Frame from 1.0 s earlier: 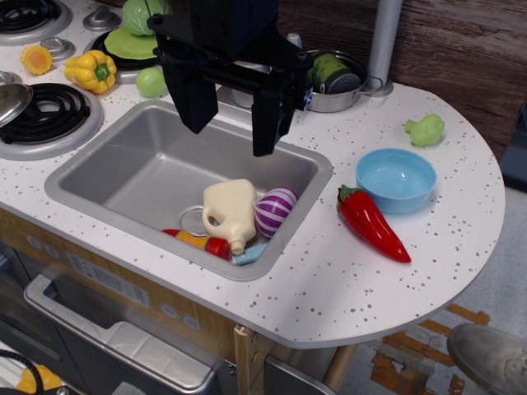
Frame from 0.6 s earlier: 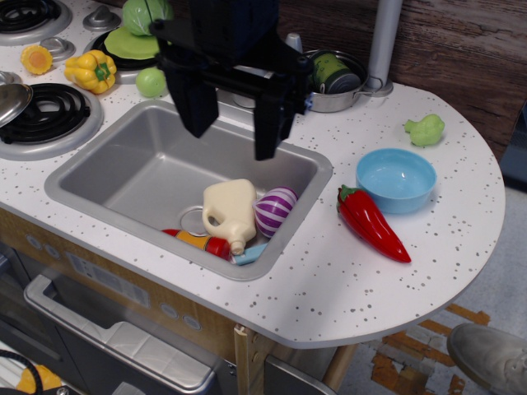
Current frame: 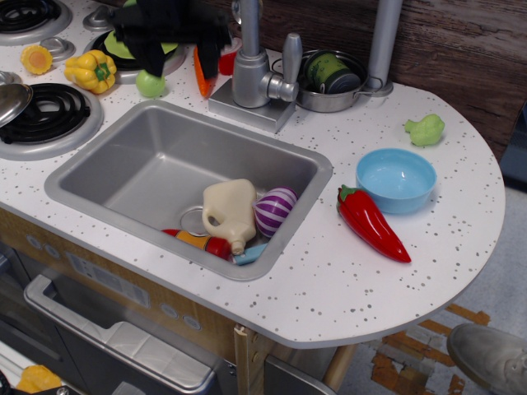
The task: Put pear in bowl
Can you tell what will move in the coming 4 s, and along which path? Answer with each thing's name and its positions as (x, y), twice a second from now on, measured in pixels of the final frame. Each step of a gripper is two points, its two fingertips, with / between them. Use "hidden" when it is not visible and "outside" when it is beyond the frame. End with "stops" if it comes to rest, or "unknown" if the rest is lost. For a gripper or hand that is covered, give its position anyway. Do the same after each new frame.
light green toy pear: (151, 82) (151, 82) (151, 82) (153, 81) (158, 72) (164, 60) (221, 57) (349, 111) (421, 140)
black robot gripper: (155, 76)/(210, 77) (141, 72)/(189, 70) (136, 84)/(179, 84) (133, 87)/(172, 87) (137, 80)/(177, 80) (142, 71)/(186, 71) (198, 68)/(245, 69) (325, 123)/(376, 123) (393, 153)/(450, 152)

